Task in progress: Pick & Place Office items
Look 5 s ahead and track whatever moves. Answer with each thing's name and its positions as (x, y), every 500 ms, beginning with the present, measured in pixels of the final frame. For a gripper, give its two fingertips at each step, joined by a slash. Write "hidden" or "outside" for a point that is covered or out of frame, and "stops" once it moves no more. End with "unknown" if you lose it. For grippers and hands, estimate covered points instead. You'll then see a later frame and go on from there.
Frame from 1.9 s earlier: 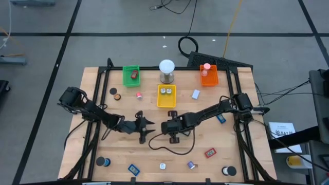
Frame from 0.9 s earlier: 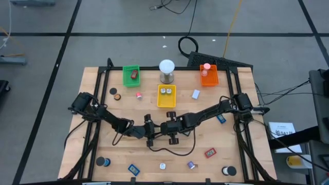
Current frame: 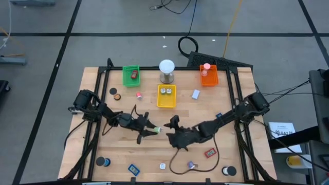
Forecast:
green thread spool: (157, 130) (158, 132) (159, 132) (161, 129) (167, 123) hidden hidden hidden hidden hidden hidden
robot's left gripper: (158, 129)/(157, 134) (160, 131)/(159, 135) (160, 131)/(159, 135) (161, 129)/(159, 136) (155, 120)/(155, 128) (152, 118)/(152, 124) stops
robot's right gripper: (166, 133)/(164, 125) (161, 134)/(159, 127) (160, 134)/(159, 130) (160, 133)/(159, 129) (166, 124)/(165, 120) (173, 117)/(174, 112) (175, 118)/(176, 112) (177, 117)/(179, 108) (175, 119)/(176, 112) (177, 118)/(177, 112) (177, 118)/(178, 114)

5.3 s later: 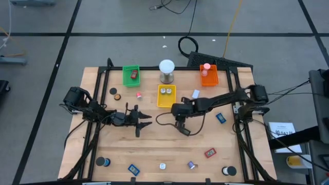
robot's right gripper: (175, 117)/(176, 112) (165, 101)/(166, 97) (163, 99)/(164, 95) (162, 100)/(163, 96) (161, 99)/(163, 94) (160, 98)/(162, 91) (161, 98)/(162, 91) (168, 108)/(168, 106) (169, 108)/(169, 108) (170, 106)/(170, 106) (177, 110)/(177, 110)

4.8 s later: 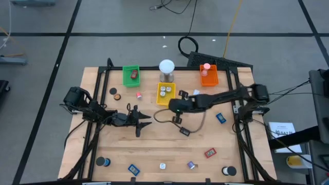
small white box: (196, 94) (196, 94) (196, 94) (196, 94) hidden hidden (197, 94) (185, 103) (163, 120) (158, 123) (158, 123)
robot's left gripper: (151, 118)/(152, 123) (154, 120)/(155, 124) (157, 127)/(157, 127) (157, 127)/(157, 127) (157, 127)/(157, 127) (157, 126)/(157, 127) (157, 126)/(157, 127) (150, 119)/(150, 119) (146, 115)/(147, 116) stops
robot's right gripper: (173, 107)/(173, 107) (185, 106)/(185, 106) (198, 95)/(198, 95) (195, 97)/(200, 95) (189, 94)/(199, 92) (194, 95)/(202, 93) (197, 96)/(202, 95) (185, 104)/(188, 100) (163, 125)/(165, 119) (158, 127)/(159, 121) (159, 127)/(160, 120)

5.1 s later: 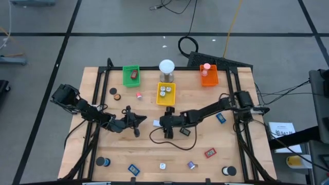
small white box: (158, 123) (158, 123) (158, 123) (158, 123) (158, 123) (159, 123) (160, 124) (160, 124) (157, 122) (148, 112) hidden
robot's left gripper: (147, 117)/(147, 118) (153, 123)/(153, 124) (161, 124)/(161, 124) (160, 125)/(160, 125) (160, 119)/(161, 123) (163, 116)/(164, 124) (164, 119)/(163, 127) (161, 119)/(160, 127) (157, 121)/(156, 126) (145, 99)/(146, 104) (131, 79)/(136, 81)
robot's right gripper: (160, 127)/(161, 119) (173, 113)/(173, 112) (185, 106)/(185, 105) stops

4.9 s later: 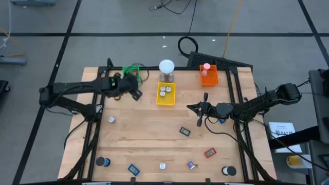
robot's left gripper: (133, 81)/(137, 85) (128, 73)/(133, 74) (127, 74)/(132, 75) (129, 76)/(134, 76) (127, 77)/(132, 78) (127, 78)/(133, 79) (130, 74)/(134, 76) (145, 93)/(145, 93) (149, 112)/(149, 112) (147, 123)/(147, 123) (138, 128)/(138, 128)

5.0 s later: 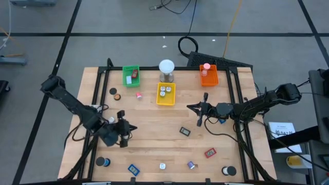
robot's left gripper: (138, 128)/(138, 128) (130, 133)/(130, 133) (122, 138)/(122, 138) (108, 126)/(110, 131) (105, 116)/(111, 121) (108, 114)/(114, 119) (109, 114)/(115, 120) (110, 120)/(115, 125) (112, 125)/(116, 130) stops

